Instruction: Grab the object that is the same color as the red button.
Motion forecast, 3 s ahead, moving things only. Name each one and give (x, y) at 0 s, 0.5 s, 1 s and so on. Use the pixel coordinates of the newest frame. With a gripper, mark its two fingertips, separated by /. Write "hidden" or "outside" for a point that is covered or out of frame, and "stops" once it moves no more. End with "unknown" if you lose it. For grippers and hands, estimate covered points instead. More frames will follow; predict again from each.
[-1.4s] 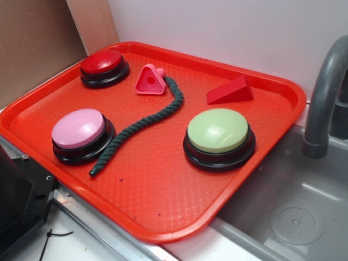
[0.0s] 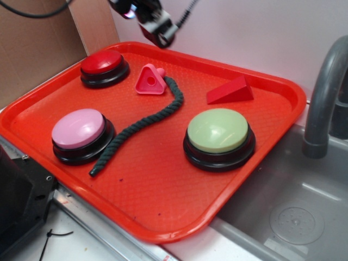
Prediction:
red wedge block: (233, 91) (233, 91) (233, 91) (233, 91) (237, 92) (205, 79) (166, 40)
robot's right gripper: (136, 16)/(164, 37) (195, 47)/(219, 67) (226, 65)/(245, 81) (237, 80)/(254, 95) (244, 86)/(258, 101) (216, 73)/(231, 87) (145, 26)/(167, 33)

